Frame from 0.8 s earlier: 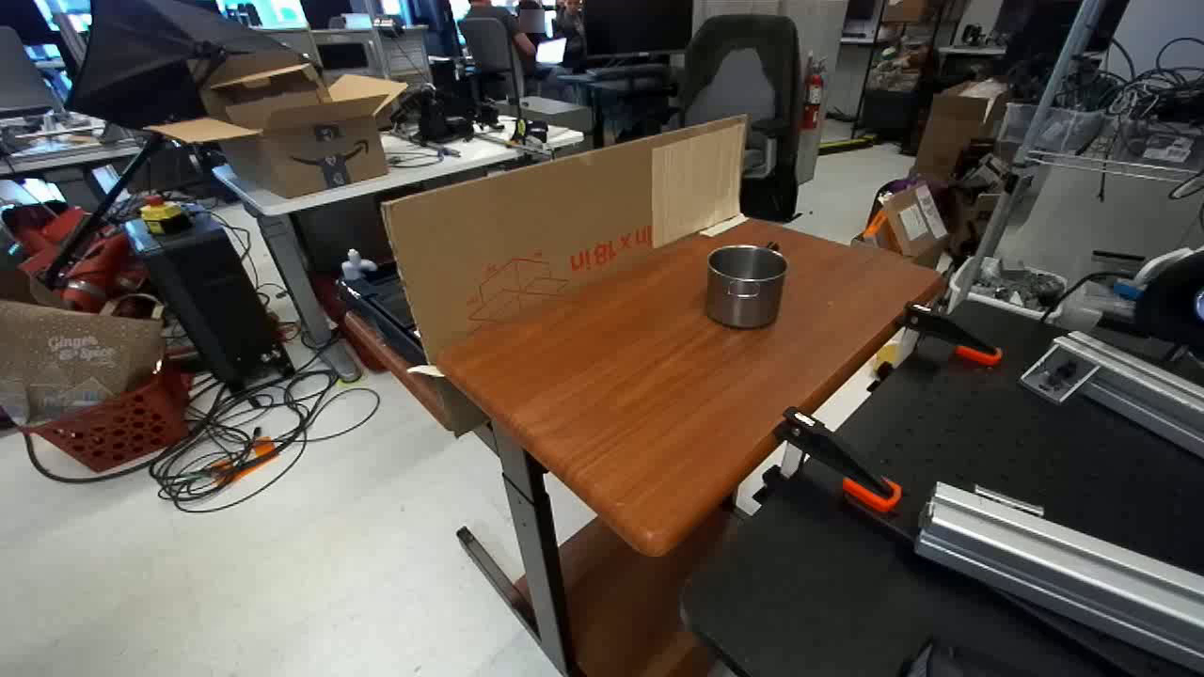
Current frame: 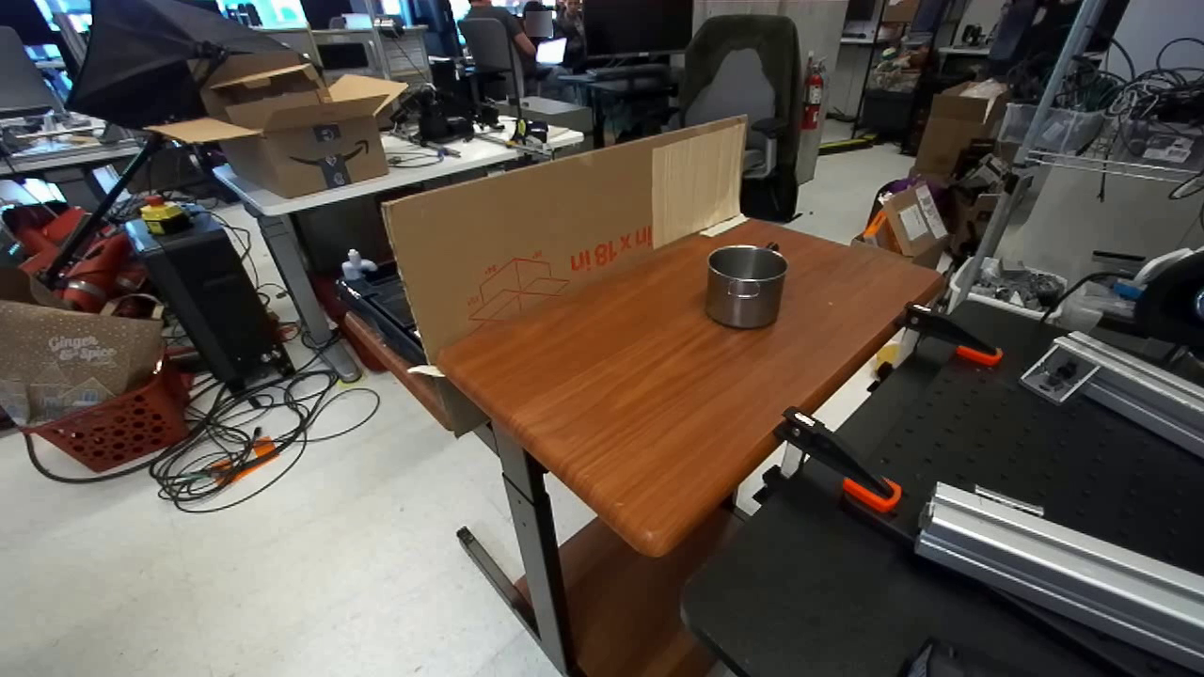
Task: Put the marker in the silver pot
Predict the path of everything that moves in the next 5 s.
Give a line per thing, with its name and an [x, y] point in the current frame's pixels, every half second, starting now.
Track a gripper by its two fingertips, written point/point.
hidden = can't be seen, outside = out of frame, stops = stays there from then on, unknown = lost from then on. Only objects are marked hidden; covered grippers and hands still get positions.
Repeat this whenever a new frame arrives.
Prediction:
white marker with black cap: [764, 265] [764, 265] [764, 265] [764, 265] [764, 265] [764, 265] [764, 265] [764, 265] [765, 265] [762, 259] [749, 222]
gripper: [1003, 54]/[930, 32] [985, 98]/[901, 72] [947, 131]/[868, 107] [899, 169]/[828, 153] [850, 204]/[786, 192] [818, 228]/[759, 220] [809, 247]/[751, 242] [794, 256]/[760, 254] [787, 254]/[775, 254] [781, 251]/[769, 251] [766, 206]/[754, 206]

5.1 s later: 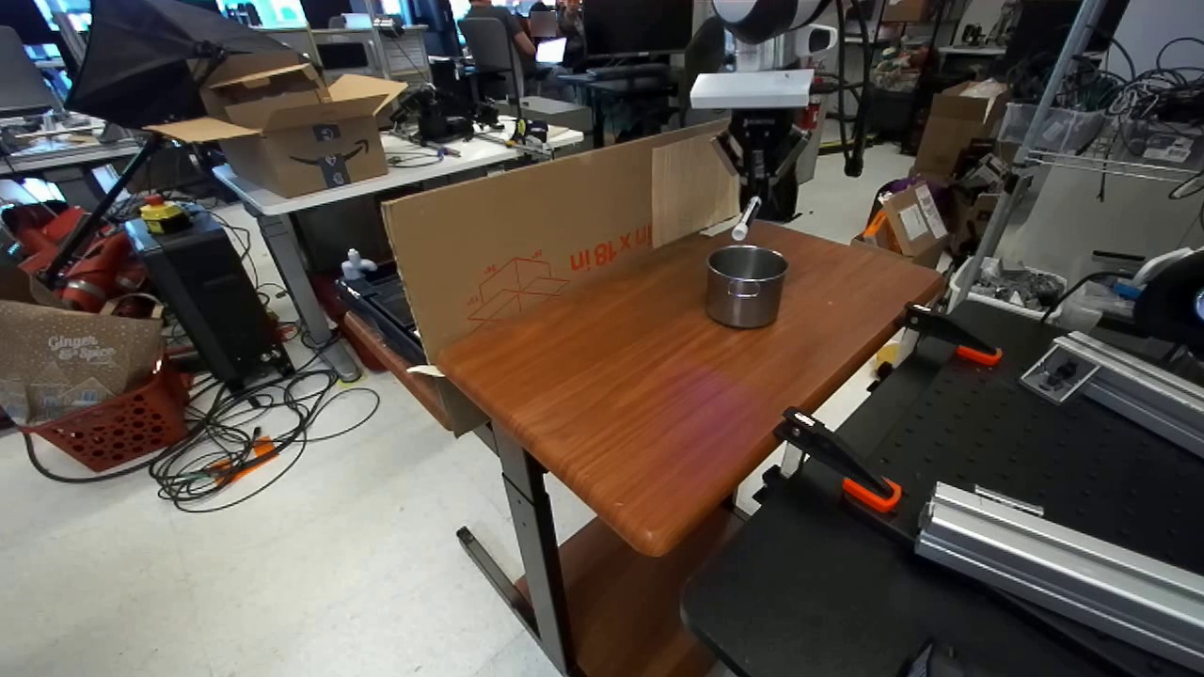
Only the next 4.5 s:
white marker with black cap: [747, 216] [742, 190] [741, 196] [741, 207] [746, 223] [751, 236] [754, 244] [750, 251] [741, 258] [734, 263]
gripper: [765, 199]/[753, 199] [756, 164]/[743, 165] [756, 151]/[743, 154] [749, 170]/[735, 174] [751, 184]/[737, 189] [751, 197]/[737, 202] [754, 206]/[741, 212] [746, 213]/[732, 219] [753, 214]/[723, 227] [769, 199]/[706, 227]

